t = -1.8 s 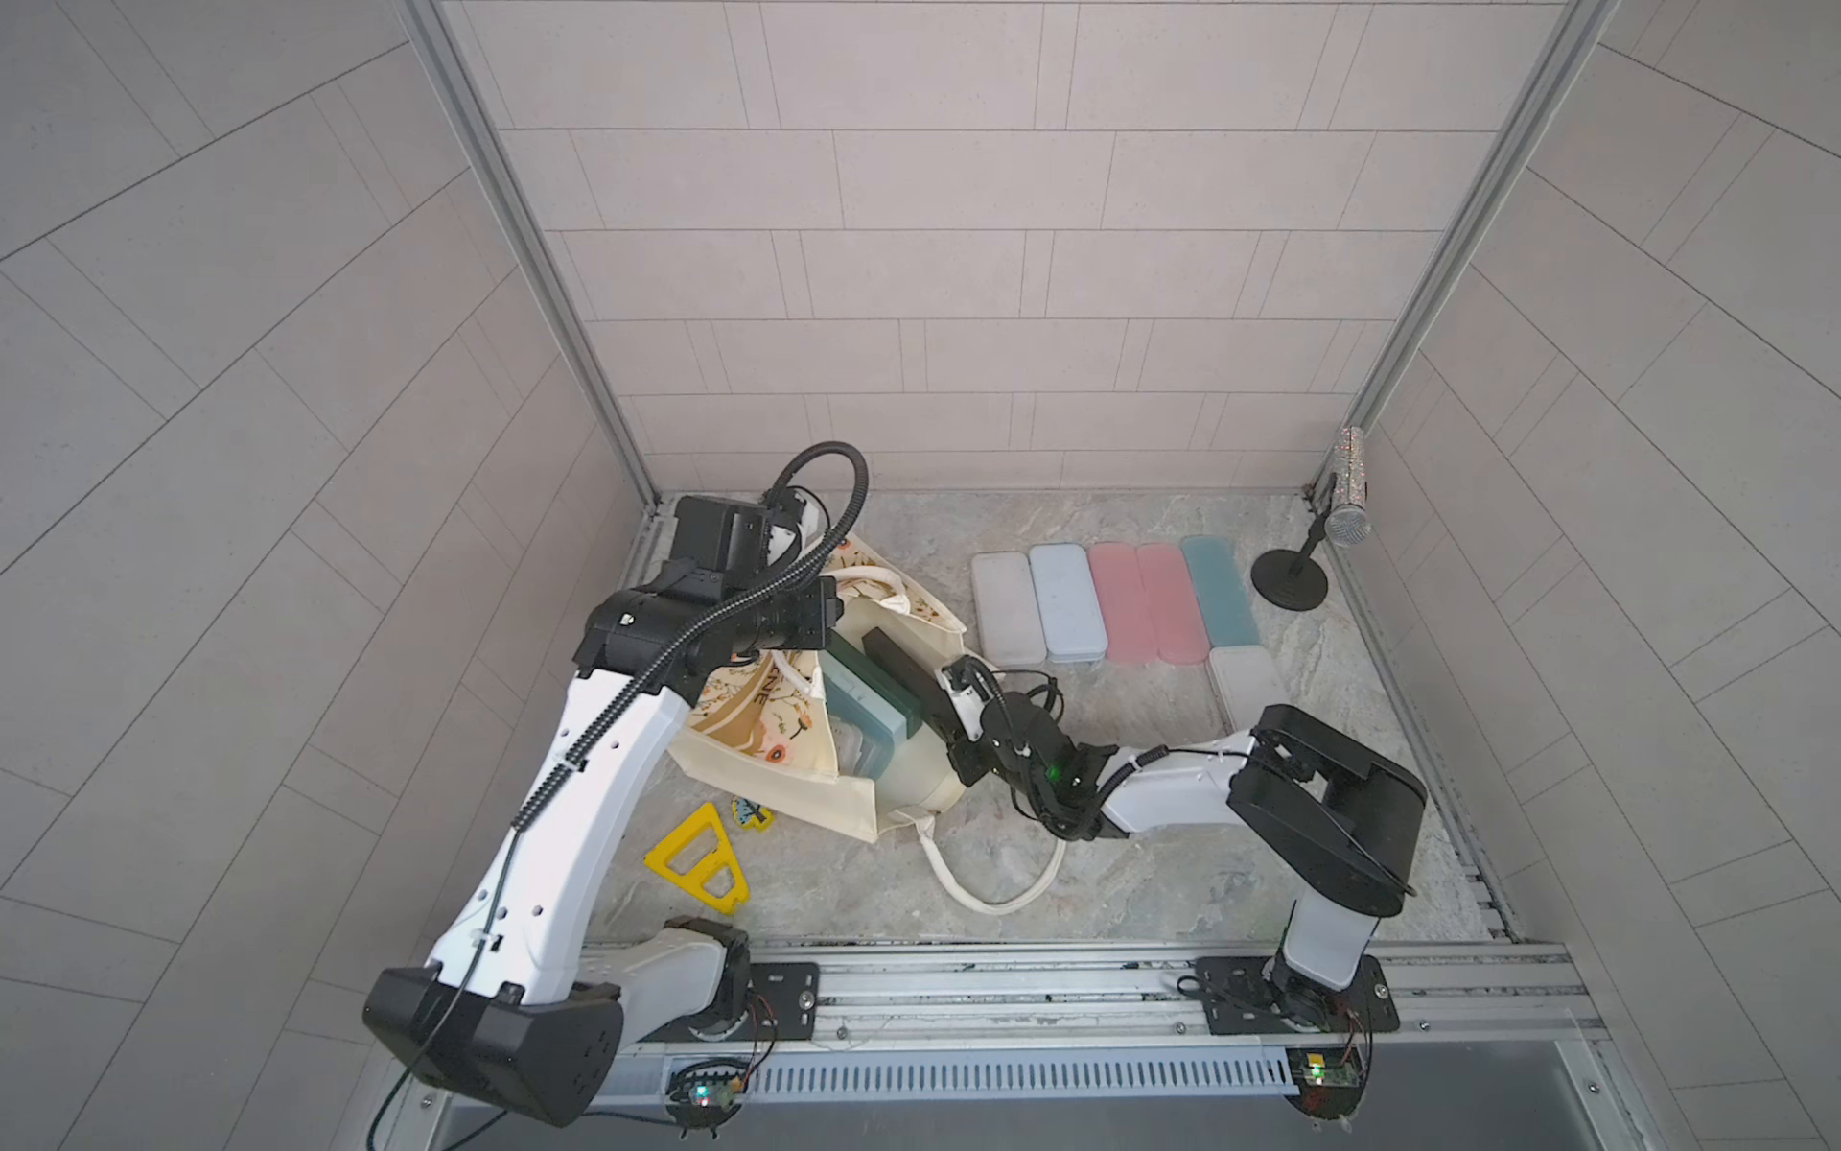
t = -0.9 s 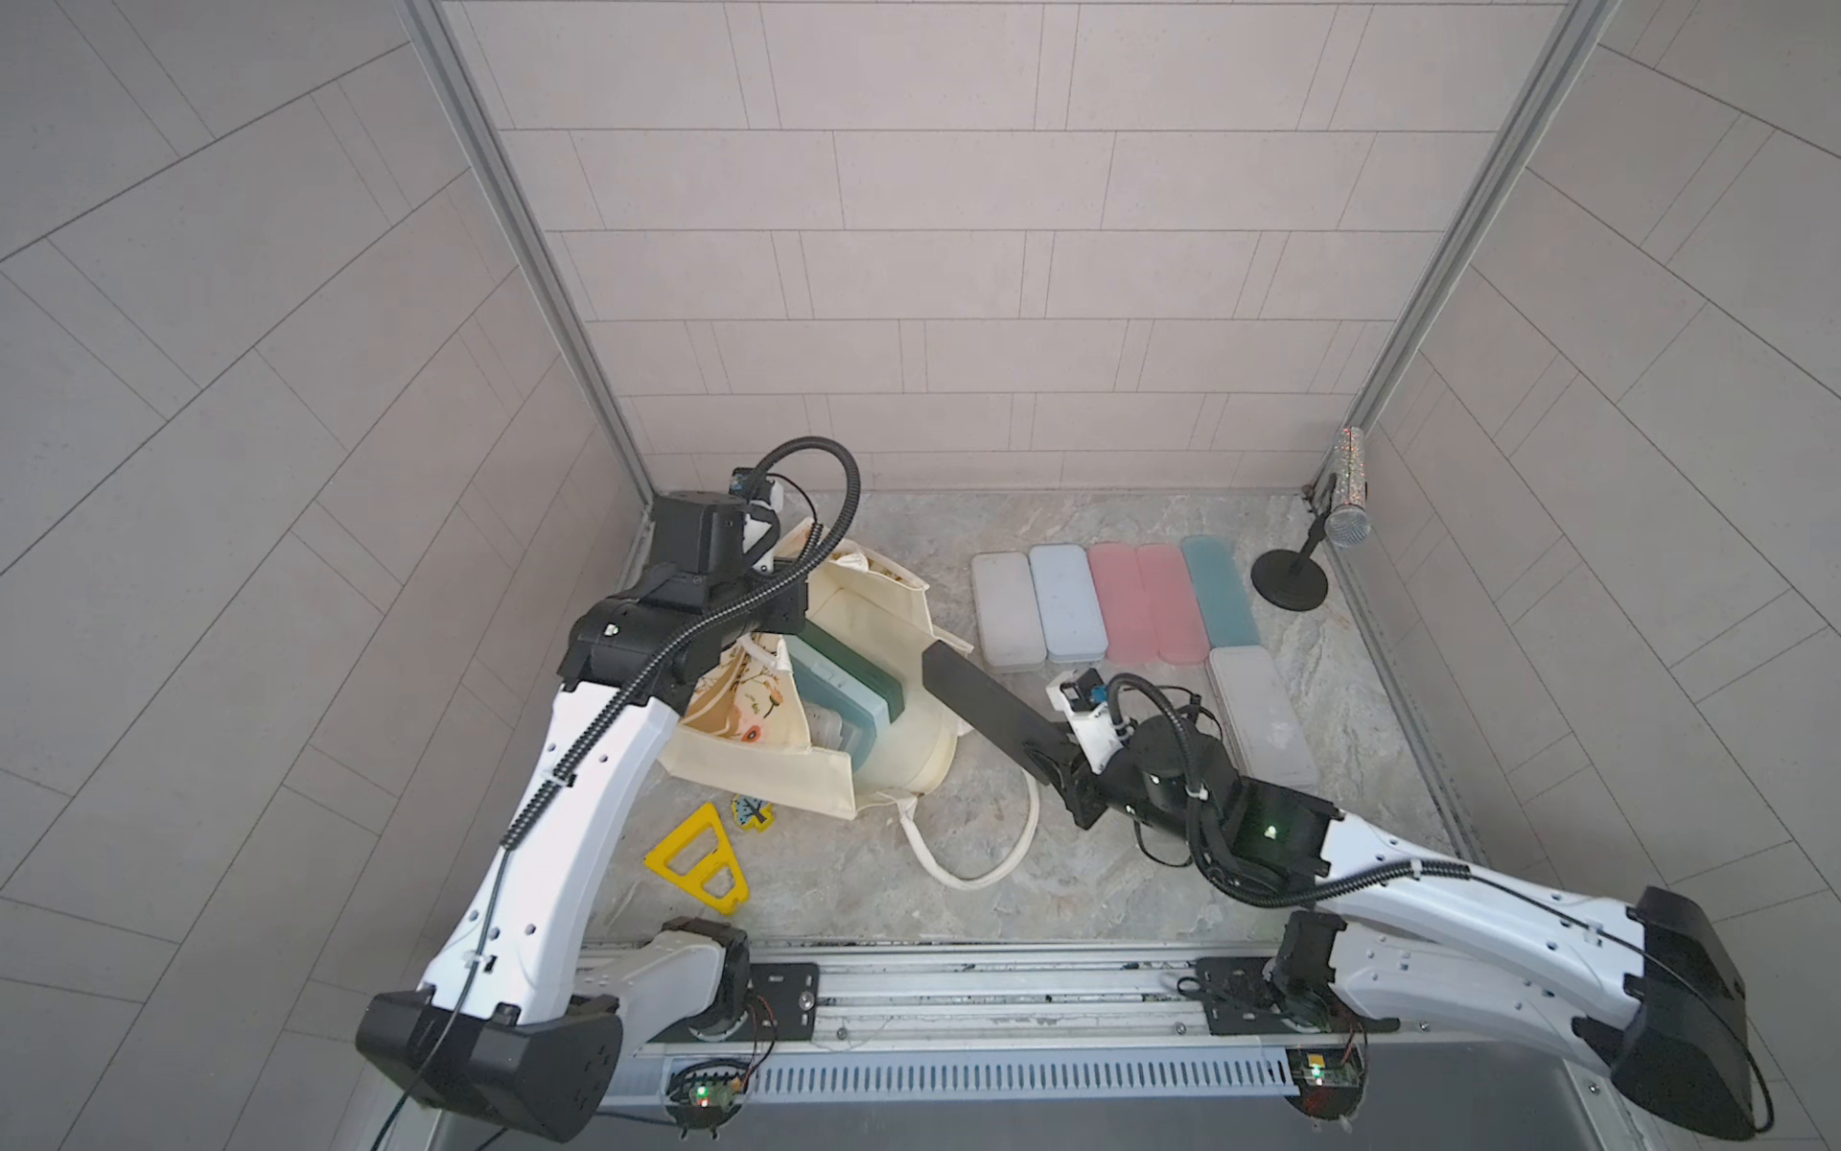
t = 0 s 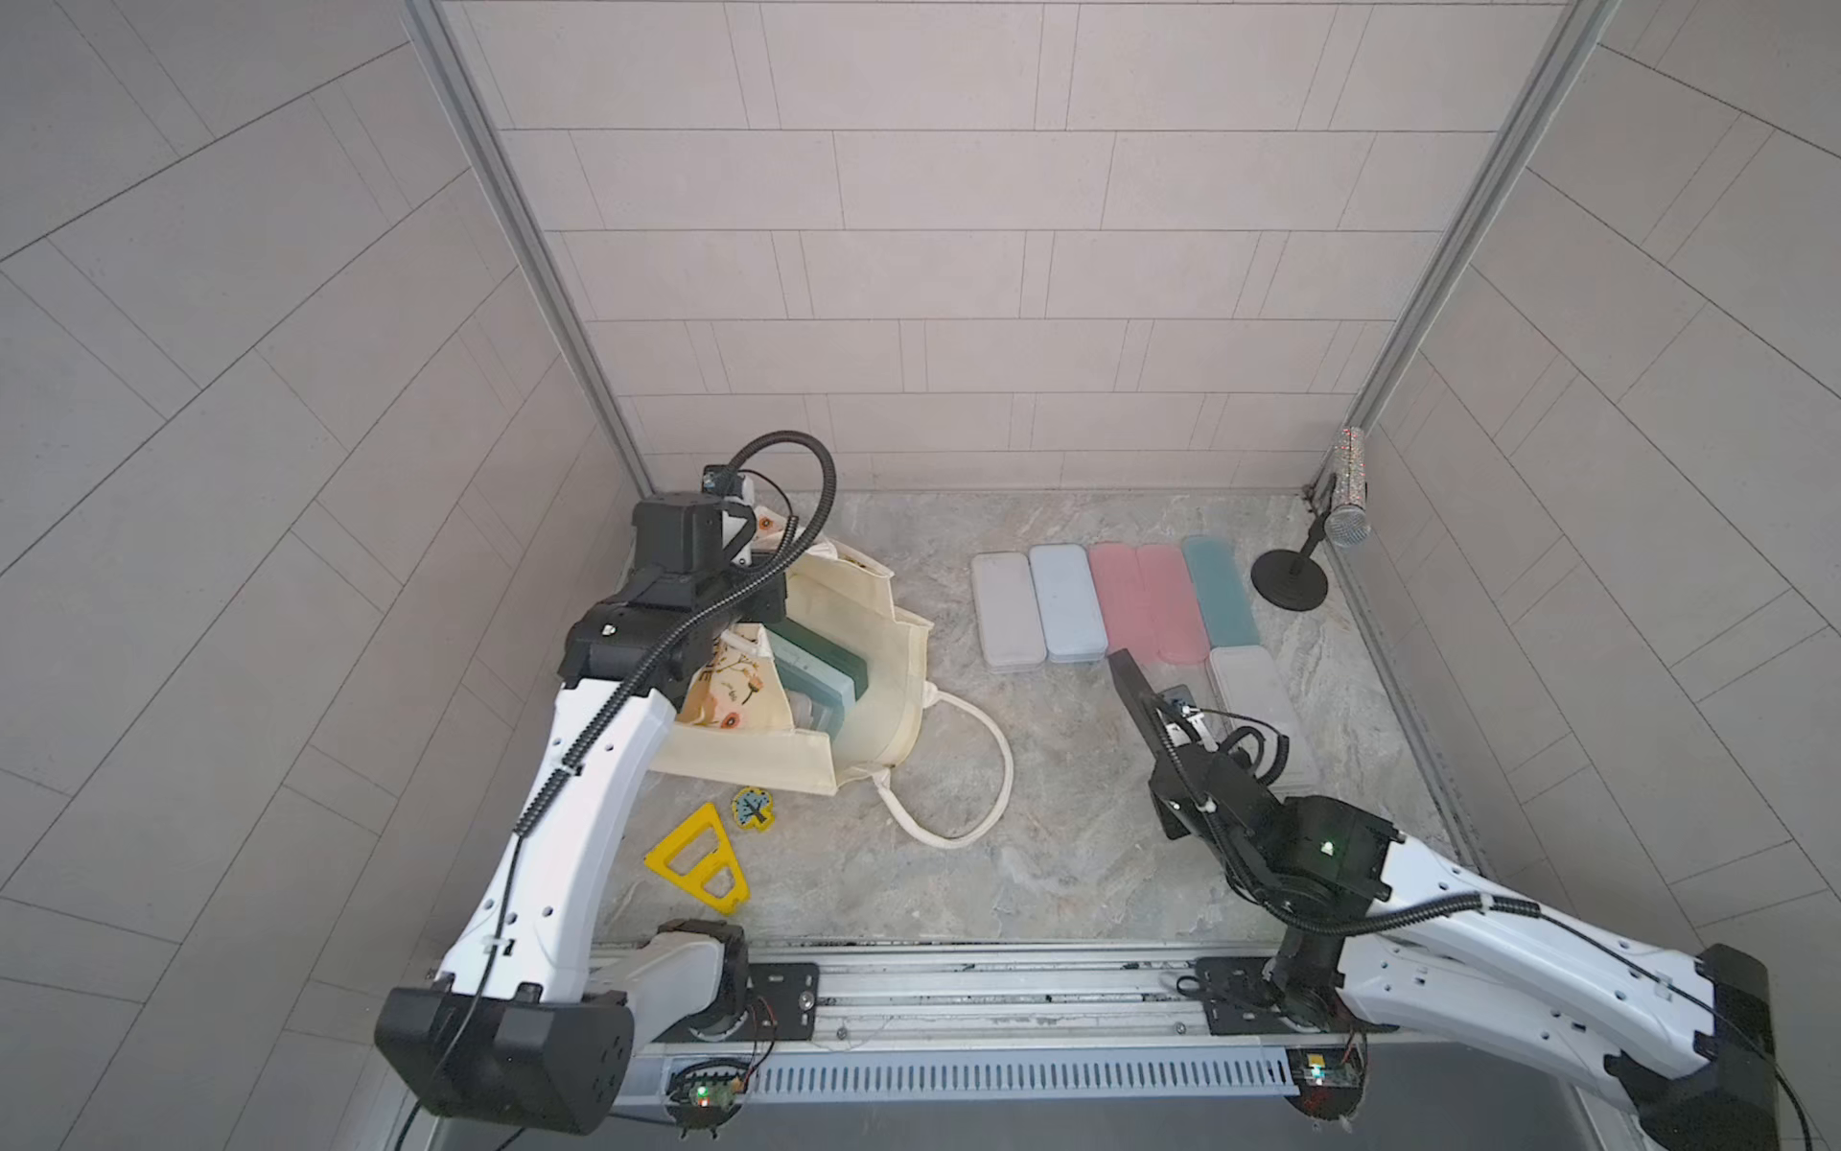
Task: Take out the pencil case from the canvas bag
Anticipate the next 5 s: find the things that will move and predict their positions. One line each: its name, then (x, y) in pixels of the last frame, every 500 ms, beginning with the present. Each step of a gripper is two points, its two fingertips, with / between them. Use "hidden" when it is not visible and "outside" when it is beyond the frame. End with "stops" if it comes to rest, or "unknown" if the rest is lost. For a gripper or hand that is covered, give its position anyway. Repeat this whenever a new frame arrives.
cream floral canvas bag: (791, 668) (782, 656) (782, 639) (782, 647) (764, 661) (746, 674) (747, 678) (759, 691) (769, 711) (776, 700) (786, 690)
black pencil case: (1151, 722) (1136, 722) (1090, 731) (1067, 740) (1054, 741) (1041, 742) (1035, 752) (1035, 760) (1055, 759) (1100, 752) (1161, 744)
dark green pencil case: (814, 647) (808, 639) (817, 624) (814, 633) (792, 642) (770, 651) (772, 656) (785, 671) (795, 694) (801, 682) (810, 670)
light blue pencil case: (802, 665) (797, 656) (805, 645) (802, 650) (782, 661) (761, 671) (761, 677) (773, 691) (781, 711) (787, 700) (795, 690)
teal pencil case: (794, 693) (788, 685) (797, 670) (794, 676) (774, 687) (755, 697) (756, 703) (766, 717) (769, 740) (776, 729) (786, 719)
left gripper: (751, 604)/(762, 604) (736, 587)/(748, 587) (739, 567)/(751, 567) (736, 578)/(748, 578) (714, 590)/(726, 590) (692, 602)/(703, 602) (696, 612)/(707, 612) (707, 635)/(719, 635) (706, 662)/(718, 662) (717, 651)/(728, 651) (733, 641)/(745, 641)
right gripper: (1156, 774)/(1179, 760) (1131, 757)/(1156, 745) (1087, 763)/(1113, 748) (1064, 774)/(1093, 760) (1051, 785)/(1080, 770) (1038, 795)/(1067, 781) (1027, 795)/(1051, 781) (1015, 790)/(1036, 779) (1012, 783)/(1032, 786) (1057, 767)/(1075, 770) (1123, 747)/(1140, 749)

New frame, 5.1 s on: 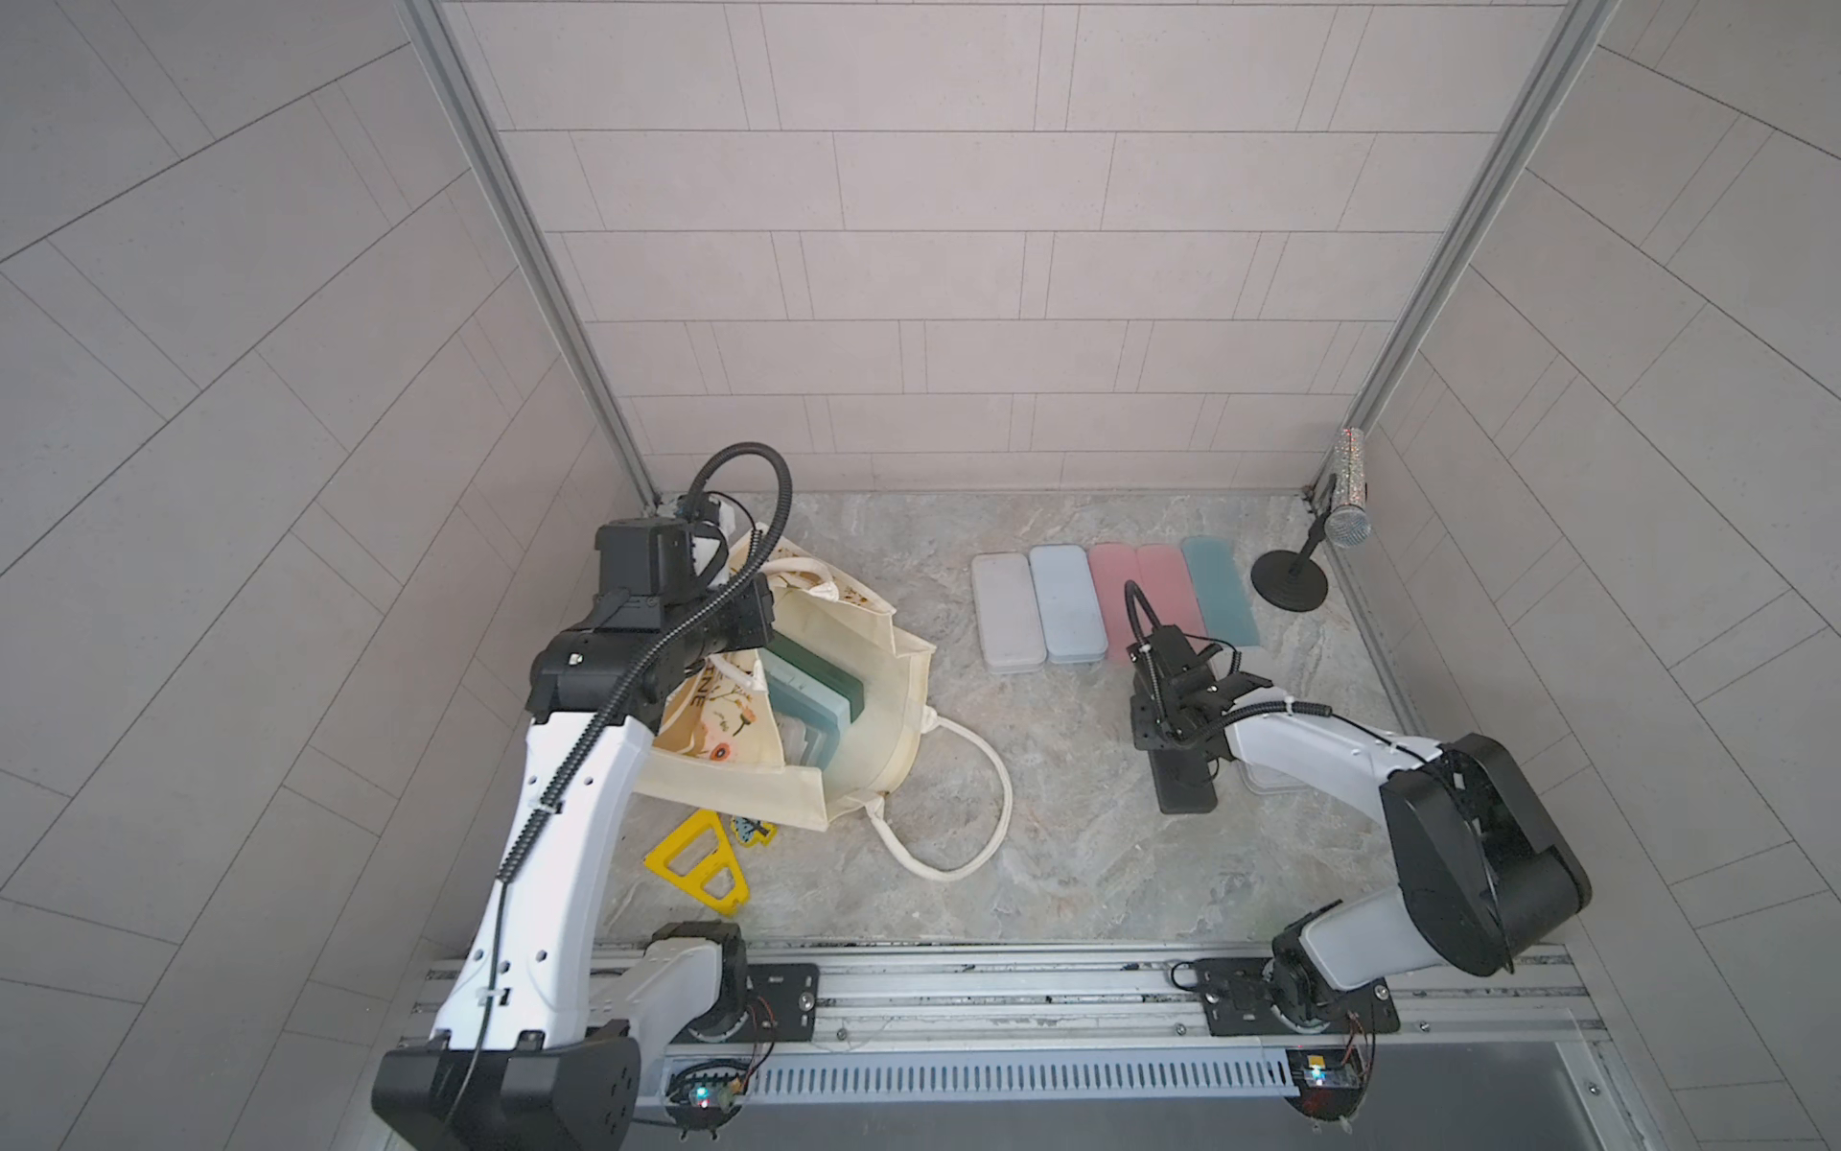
cream floral canvas bag: (788, 688) (804, 688) (817, 687) (820, 683) (823, 679) (825, 681) (834, 691) stops
dark green pencil case: (811, 668) (832, 666) (849, 664) (852, 661) (854, 659) (856, 661) (860, 670) stops
light blue pencil case: (797, 688) (818, 685) (835, 681) (838, 679) (840, 676) (841, 678) (846, 685) stops
teal pencil case: (788, 716) (807, 715) (823, 713) (826, 710) (828, 708) (829, 710) (831, 716) stops
left gripper: (736, 639)/(748, 639) (759, 637)/(770, 637) (777, 635)/(789, 635) (780, 631)/(792, 631) (782, 627)/(794, 627) (784, 633)/(795, 633) (788, 656)/(799, 656) stops
right gripper: (1136, 742)/(1154, 745) (1139, 765)/(1155, 768) (1143, 786)/(1157, 789) (1147, 802)/(1162, 805) (1149, 813)/(1160, 807) (1113, 798)/(1117, 761) (976, 769)/(997, 748) (897, 778)/(919, 752) (882, 743)/(903, 715) (876, 721)/(899, 698) (872, 716)/(895, 693)

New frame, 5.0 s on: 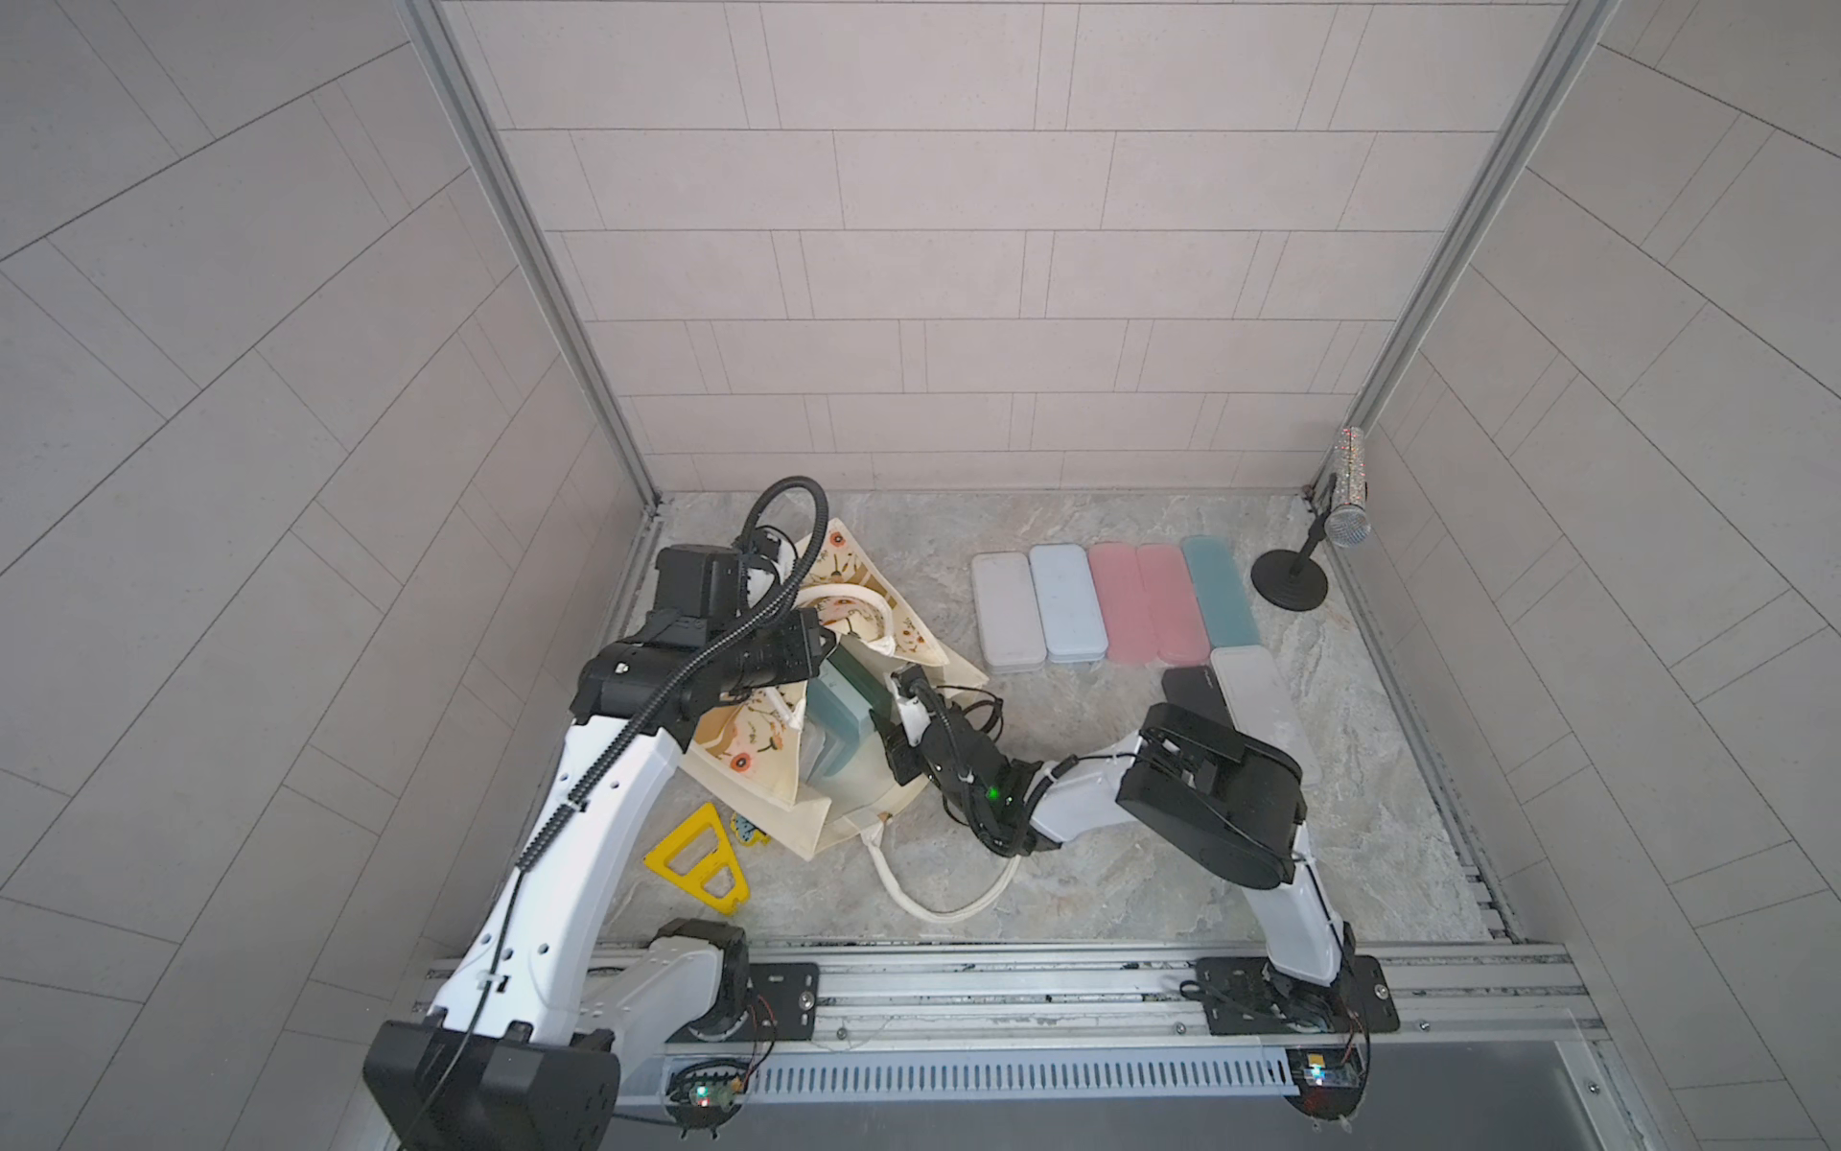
dark green pencil case: (860, 679) (860, 679) (864, 679) (867, 679) (875, 683) (893, 705) (906, 715) (916, 711) (975, 716) (1059, 721) (1095, 730)
left gripper: (791, 668)/(802, 668) (791, 656)/(802, 656) (794, 650)/(805, 650) (794, 650)/(805, 650) (794, 650)/(805, 650) (795, 650)/(806, 650) (794, 649)/(805, 649) (789, 648)/(800, 648) (768, 637)/(780, 637) (749, 627)/(760, 627) (748, 628)/(760, 628)
right gripper: (872, 716)/(895, 693) (854, 725)/(877, 696) (857, 712)/(881, 685) (879, 717)/(899, 697) (890, 725)/(910, 704) (911, 753)/(931, 733) (928, 768)/(949, 748) (942, 768)/(962, 748) (1016, 776)/(1036, 751) (1088, 786)/(1110, 765) (1120, 791)/(1139, 767)

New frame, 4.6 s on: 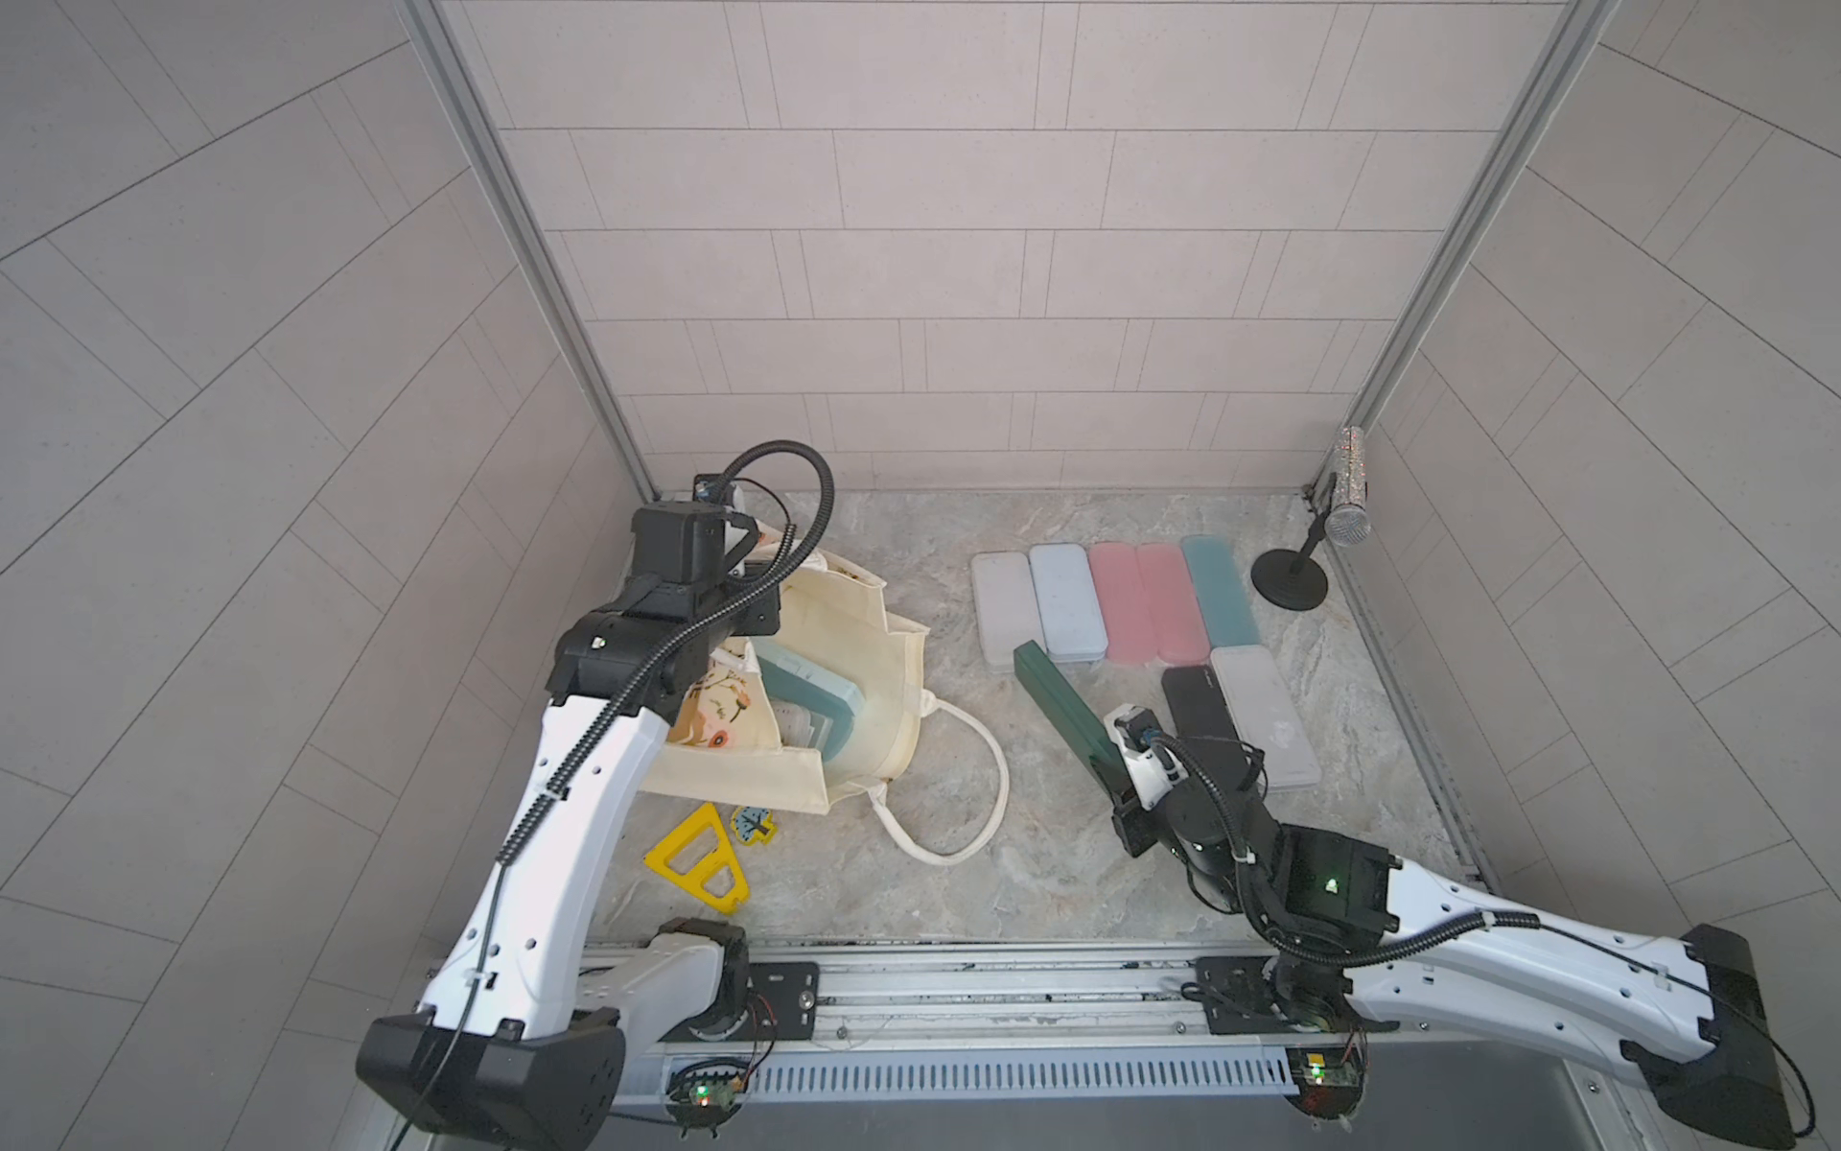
cream floral canvas bag: (791, 676) (794, 679) (797, 682) (800, 685) (810, 701) (827, 710) (835, 707) stops
dark green pencil case: (1076, 722) (1099, 732) (1123, 742) (1145, 751) (1145, 751) (1145, 751) (1155, 746) stops
light blue pencil case: (805, 676) (810, 679) (815, 682) (820, 685) (832, 701) (852, 708) (861, 705) stops
teal pencil case: (800, 699) (804, 702) (808, 705) (811, 708) (819, 726) (838, 734) (844, 732) stops
left gripper: (745, 624)/(756, 624) (749, 628)/(760, 628) (753, 632)/(764, 632) (756, 636)/(768, 636) (763, 667)/(774, 667) (780, 679)/(792, 679) (789, 677)/(800, 677) (790, 673)/(801, 673) (782, 657)/(794, 657) stops
right gripper: (1102, 788)/(1125, 768) (1125, 791)/(1142, 766) (1149, 794)/(1160, 764) (1171, 794)/(1177, 760) (1130, 786)/(1129, 745) (1115, 791)/(1108, 748) (1124, 789)/(1114, 748) (1129, 780)/(1118, 738) (1123, 769)/(1111, 723) (1058, 774)/(1057, 743) (929, 792)/(949, 793)

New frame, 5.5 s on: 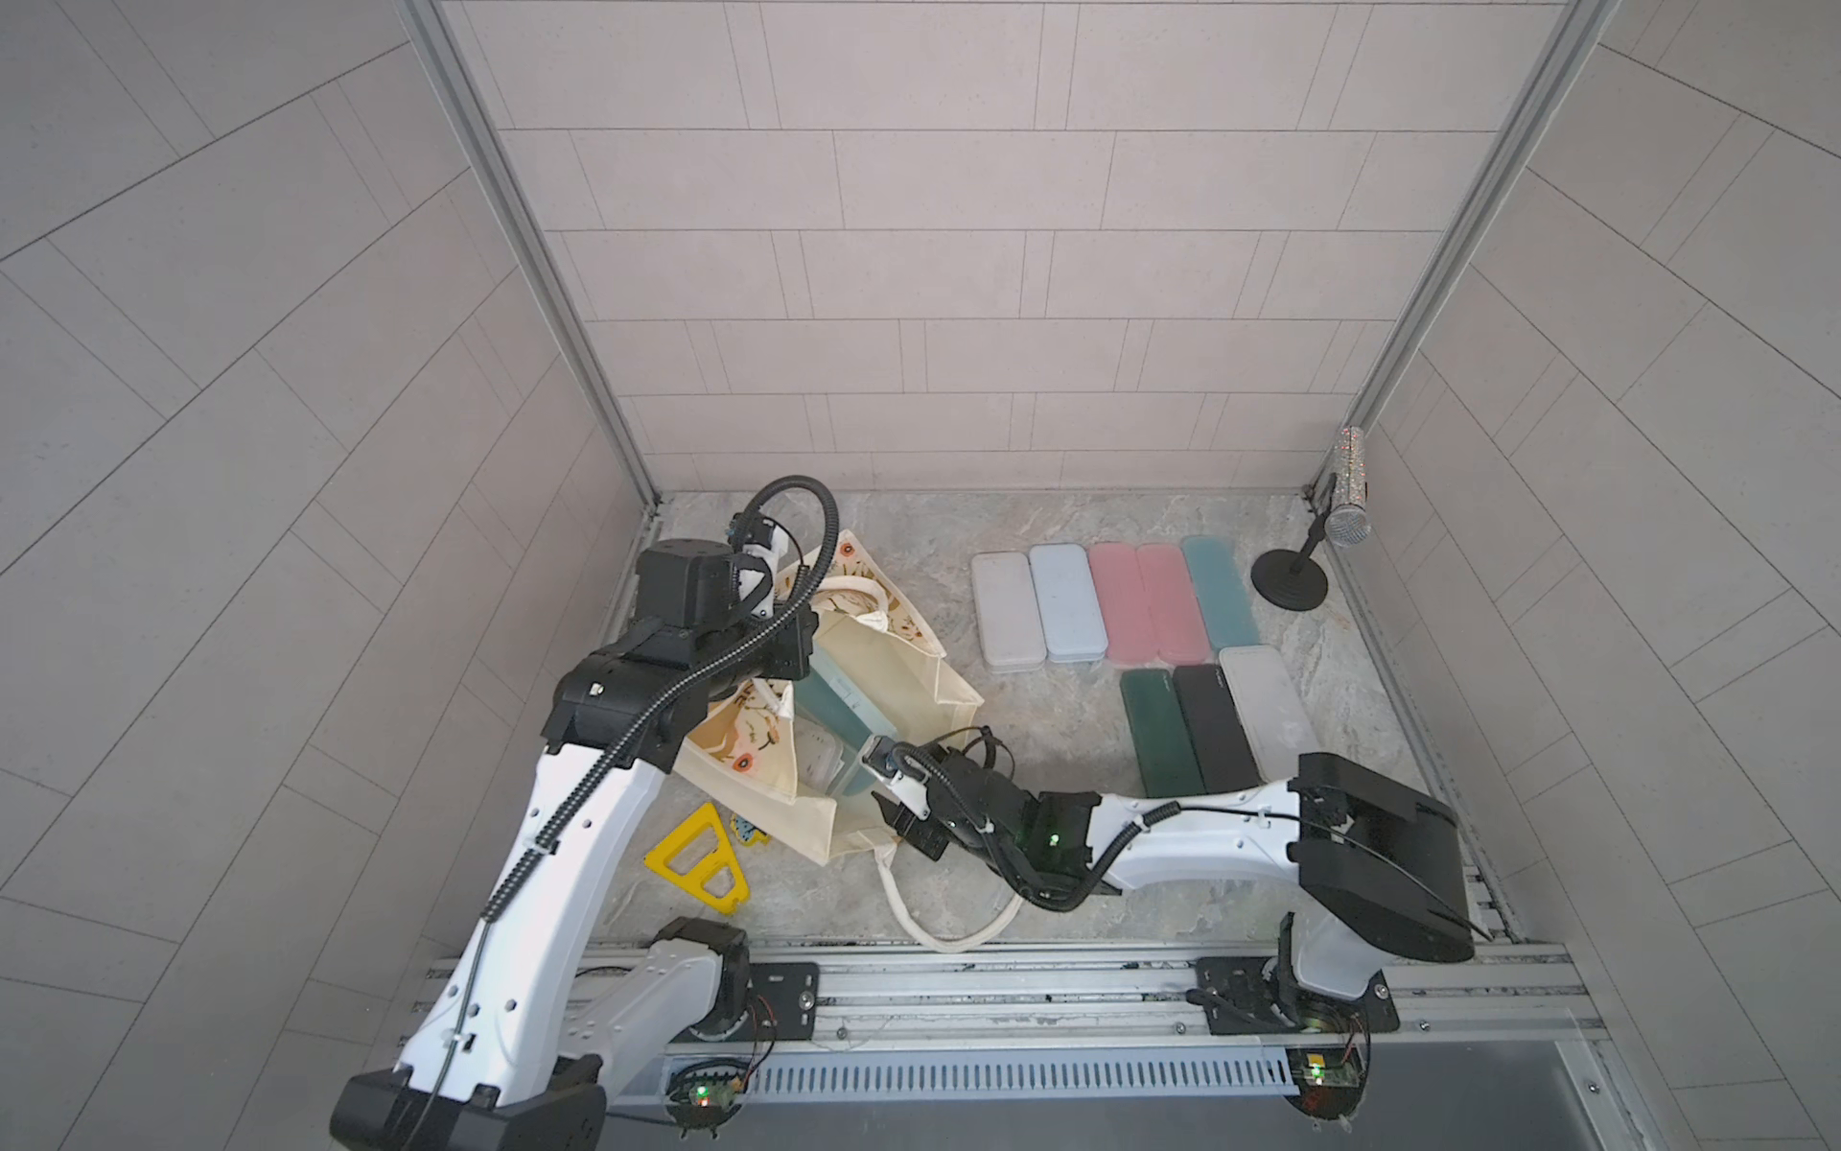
cream floral canvas bag: (823, 702) (820, 702) (824, 704) (826, 705) (828, 705) (814, 696) (780, 686) (749, 682) (723, 682) stops
light blue pencil case: (851, 699) (849, 699) (852, 697) (854, 696) (864, 694) (913, 705) (1012, 691) (1071, 696) (1096, 719) (1094, 725) (1088, 734)
teal pencil case: (834, 725) (831, 725) (835, 727) (837, 728) (844, 726) (832, 713) (794, 705) (768, 702) stops
left gripper: (779, 668)/(791, 668) (779, 670)/(791, 670) (785, 672)/(797, 672) (788, 673)/(800, 673) (788, 673)/(800, 673) (774, 650)/(786, 650) (744, 631)/(756, 631) stops
right gripper: (869, 794)/(889, 774) (858, 768)/(877, 743) (858, 747)/(880, 723) (860, 741)/(883, 718) (884, 744)/(904, 724) (943, 759)/(963, 739) (1036, 751)/(1058, 735) (1082, 749)/(1106, 736) (1092, 756)/(1117, 744) (1079, 775)/(1105, 764) (1071, 789)/(1093, 771)

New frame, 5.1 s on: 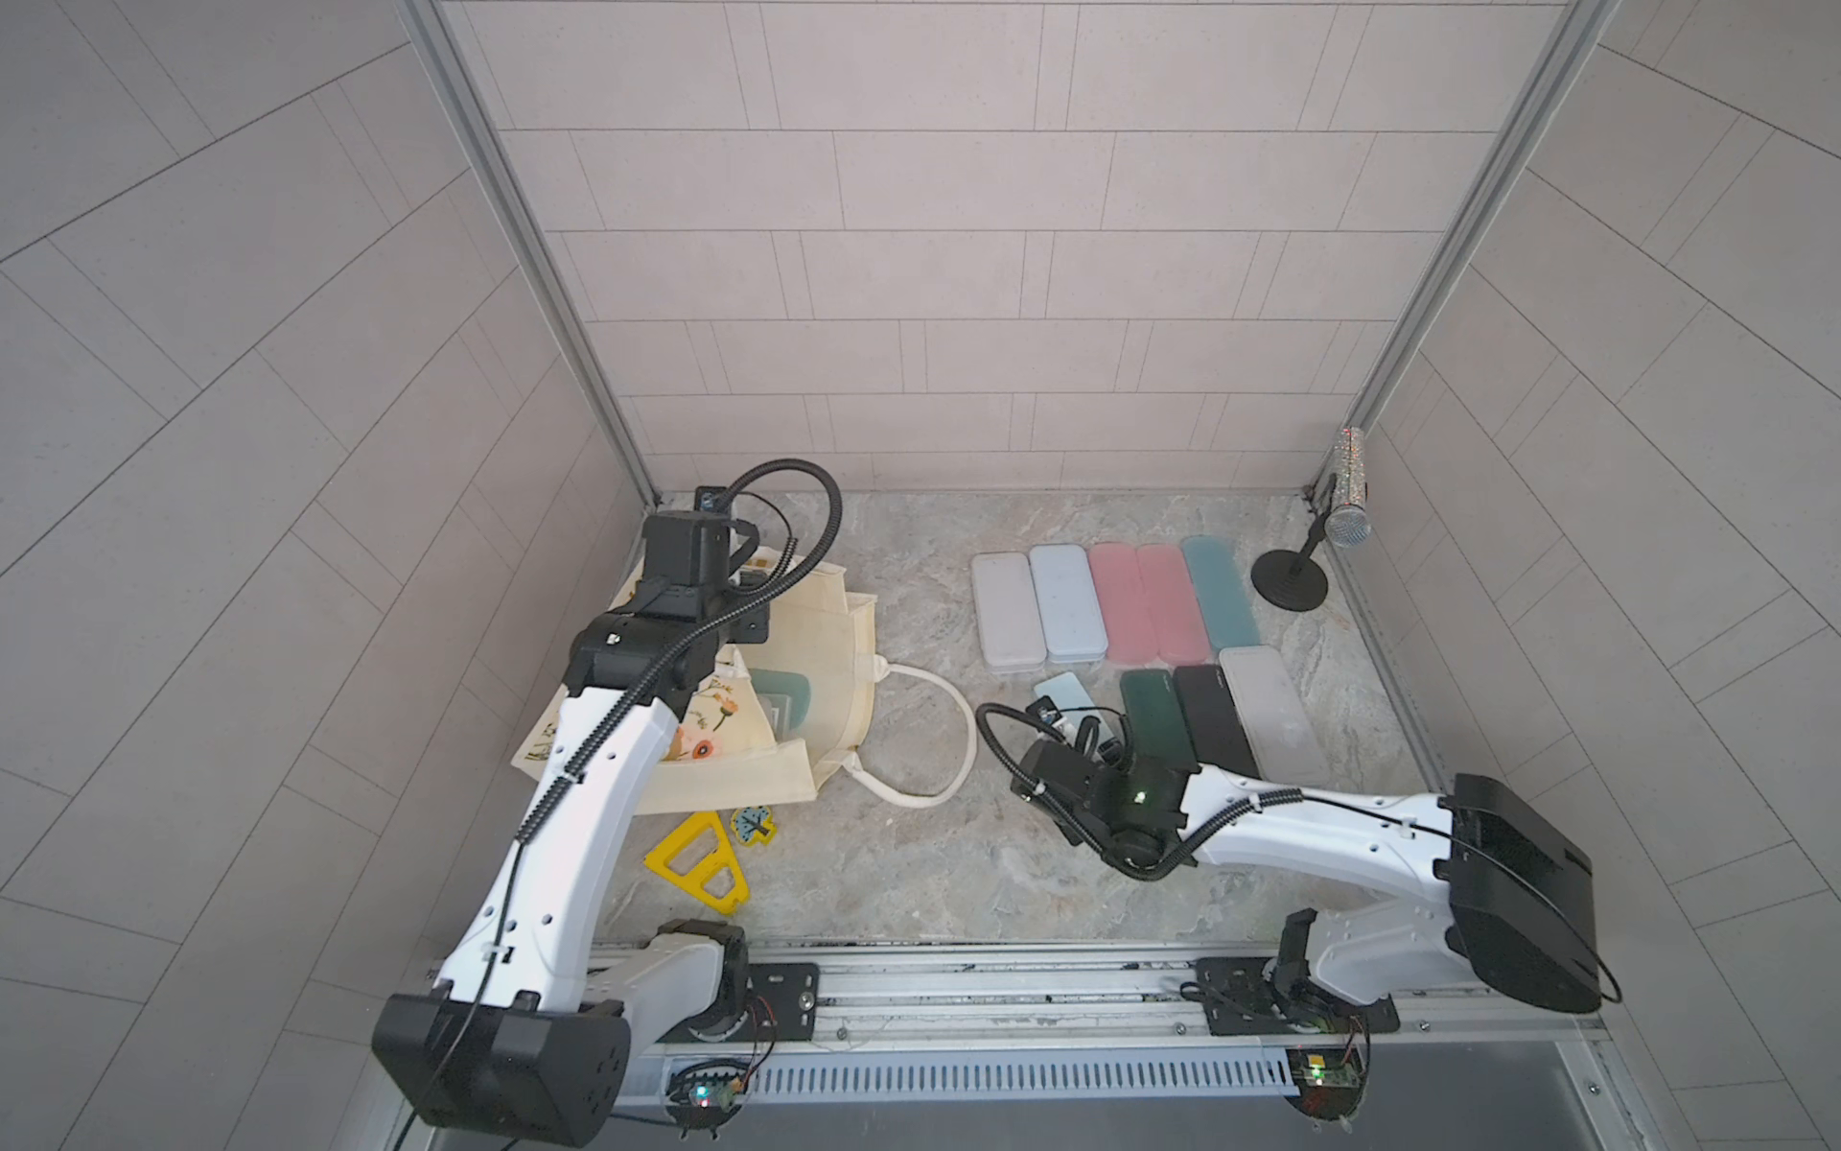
cream floral canvas bag: (725, 682) (758, 678) (771, 676) (771, 676) (771, 676) (771, 676) (776, 676) (797, 688) (814, 699) stops
teal pencil case: (754, 702) (787, 694) (800, 691) (800, 691) (800, 691) (800, 691) (801, 691) (817, 702) (831, 714) stops
left gripper: (731, 633)/(742, 633) (753, 633)/(765, 633) (762, 633)/(774, 633) (762, 633)/(774, 633) (762, 633)/(774, 633) (762, 633)/(774, 633) (766, 635)/(777, 635) (771, 653)/(782, 653) (774, 671)/(786, 671) stops
right gripper: (1070, 791)/(1090, 771) (1062, 775)/(1059, 740) (1061, 766)/(1051, 727) (1064, 763)/(1057, 724) (1068, 760)/(1062, 722) (1079, 761)/(1073, 724) (1067, 761)/(1055, 717) (1007, 768)/(1010, 748) (918, 826)/(940, 833) (873, 824)/(889, 814) (829, 823)/(839, 795)

